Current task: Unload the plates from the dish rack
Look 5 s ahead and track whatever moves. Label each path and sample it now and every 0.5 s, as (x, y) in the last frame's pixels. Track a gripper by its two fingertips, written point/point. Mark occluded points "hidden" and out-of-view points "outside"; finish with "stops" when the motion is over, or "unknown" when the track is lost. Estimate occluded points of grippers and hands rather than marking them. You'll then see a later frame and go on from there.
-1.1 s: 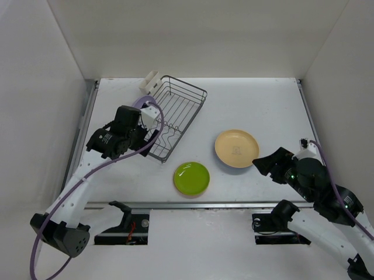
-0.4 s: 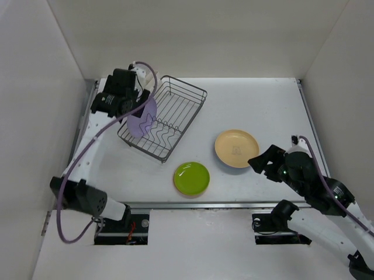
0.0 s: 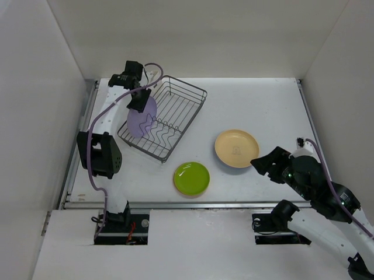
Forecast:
purple plate: (142, 117) (140, 112) (149, 101) (180, 138) (196, 136) (224, 128) (241, 137) (237, 144) (236, 148) stops
wire dish rack with white cutlery holder: (163, 118) (164, 117) (169, 122) (169, 123) (169, 123) (169, 123) (169, 123) (169, 122) (165, 120) stops
robot's left gripper: (131, 108)/(139, 111) (130, 105)/(133, 106) (128, 96)/(132, 97) (170, 130)/(172, 131) (169, 130)/(176, 137) (134, 114)/(155, 122) (125, 130)/(142, 136) (131, 135)/(137, 138) (130, 131)/(132, 132) (120, 126)/(131, 130) (111, 111)/(134, 116)
robot's right gripper: (252, 160)/(264, 166) (249, 160)/(262, 166) (229, 152)/(246, 155) (199, 150)/(215, 148) (207, 146)/(208, 146) (246, 141)/(247, 142) (253, 156)/(254, 157) (243, 158)/(246, 162) (238, 154)/(248, 164) (235, 153)/(246, 162) (234, 144)/(247, 152)

